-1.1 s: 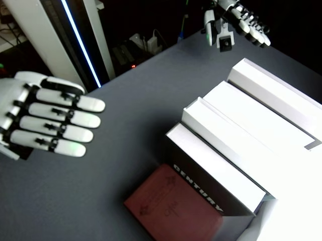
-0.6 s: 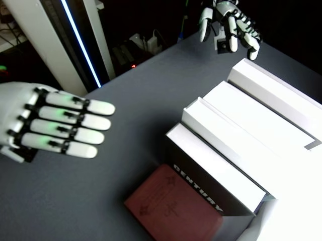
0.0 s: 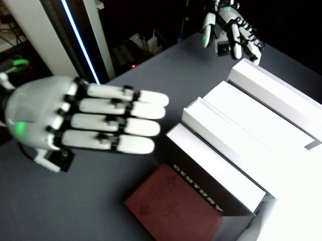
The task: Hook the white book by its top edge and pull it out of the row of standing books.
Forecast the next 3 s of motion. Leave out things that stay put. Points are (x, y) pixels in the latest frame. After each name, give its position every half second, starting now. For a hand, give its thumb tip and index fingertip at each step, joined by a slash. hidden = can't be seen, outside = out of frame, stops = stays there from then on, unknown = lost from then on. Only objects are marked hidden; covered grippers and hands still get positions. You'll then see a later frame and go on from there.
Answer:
white hardcover book: (225, 144) (225, 144) (225, 143) (216, 134) (197, 129) (176, 125) (163, 123)
left robot hand: (128, 102)/(168, 100) (157, 102)/(199, 94) (162, 105)/(202, 103) (150, 91)/(189, 88) (131, 86)/(164, 88) (112, 83)/(138, 93) (100, 82)/(122, 96)
right robot hand: (205, 47)/(238, 58) (208, 53)/(245, 57) (209, 56)/(248, 57) (209, 53)/(249, 56) (209, 51)/(251, 54) (211, 49)/(253, 51) (211, 48)/(254, 49)

